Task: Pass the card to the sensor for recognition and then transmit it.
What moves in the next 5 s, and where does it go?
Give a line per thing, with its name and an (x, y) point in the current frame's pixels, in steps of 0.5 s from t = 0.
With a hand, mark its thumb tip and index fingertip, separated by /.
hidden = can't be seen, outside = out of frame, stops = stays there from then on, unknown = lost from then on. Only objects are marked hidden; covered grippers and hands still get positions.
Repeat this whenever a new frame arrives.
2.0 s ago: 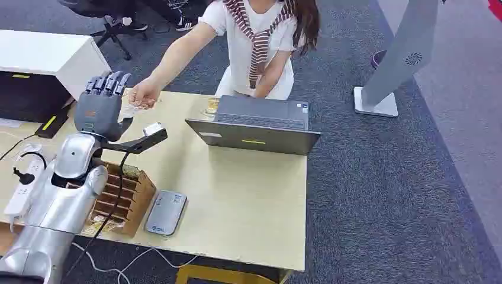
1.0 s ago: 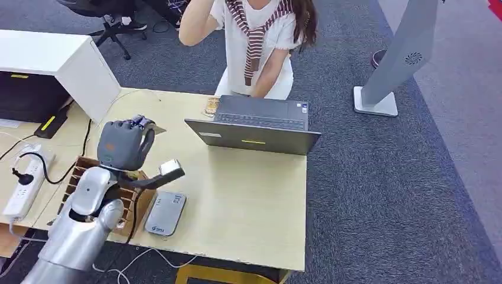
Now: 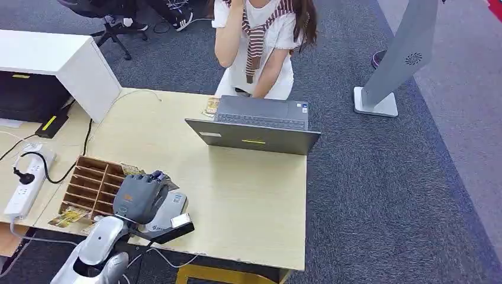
yellow printed card: (168, 185) (162, 197) (159, 200) (160, 201) (161, 201) (162, 202) (160, 197) (159, 144) (138, 91) (154, 86) (181, 92)
robot hand: (166, 187)/(165, 177) (160, 199)/(159, 188) (158, 202)/(156, 192) (159, 203)/(158, 193) (159, 204)/(159, 193) (159, 204)/(159, 193) (159, 199)/(159, 189) (155, 147)/(155, 137) (134, 95)/(133, 85) (137, 98)/(135, 76) (147, 115)/(144, 79)
human hand: outside (223, 30)/(219, 33) (202, 96)/(198, 100) (202, 96)/(198, 100) (202, 96)/(198, 100) (202, 96)/(198, 100) (202, 96)/(198, 100) (198, 96)/(195, 100) (154, 85)/(154, 105) (162, 84)/(160, 102) (186, 87)/(180, 97)

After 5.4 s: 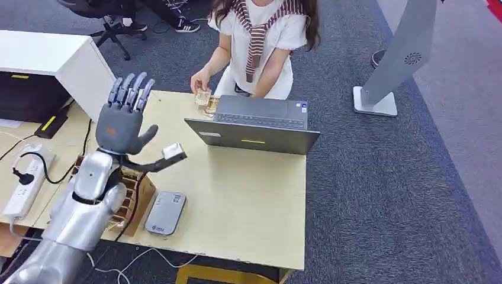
yellow printed card: (203, 97) (210, 103) stops
robot hand: (155, 128)/(151, 81) (154, 213)/(150, 174) (121, 243)/(121, 199) (94, 249)/(94, 201) (90, 247)/(89, 199) (92, 244)/(88, 195) (94, 241)/(88, 192) (101, 238)/(96, 191) (109, 236)/(105, 190) stops

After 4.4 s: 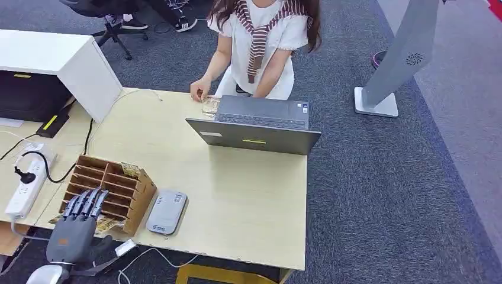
yellow printed card: (103, 224) (103, 224) (103, 224) (103, 224) (103, 224) (107, 222) (108, 219) (104, 202) (100, 181) (97, 161) (102, 139)
robot hand: (110, 238)/(107, 191) (108, 238)/(105, 191) (107, 238)/(103, 191) (108, 238)/(104, 191) (108, 239)/(104, 192) (104, 227)/(104, 211) (104, 223)/(103, 214) (101, 203)/(97, 197) (97, 180)/(89, 176) (94, 159)/(83, 156) (95, 137)/(87, 133)
human hand: (203, 98)/(199, 100) (203, 98)/(199, 100) (203, 98)/(199, 100) (203, 98)/(199, 100) (204, 98)/(200, 101) (204, 98)/(200, 101) (204, 98)/(200, 101) (204, 98)/(200, 101) (203, 98)/(199, 101) (192, 95)/(188, 102) (141, 84)/(139, 105)

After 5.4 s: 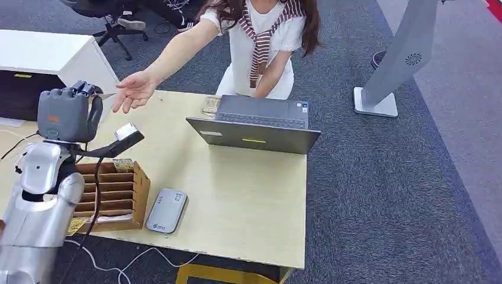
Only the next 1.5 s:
yellow printed card: (105, 97) (112, 89) (161, 86) (200, 91)
robot hand: (98, 98)/(94, 89) (104, 95)/(101, 79) (116, 112)/(104, 71) (112, 147)/(80, 101)
human hand: (118, 86)/(115, 111) (115, 84)/(112, 95) (160, 82)/(152, 85) (194, 84)/(189, 86)

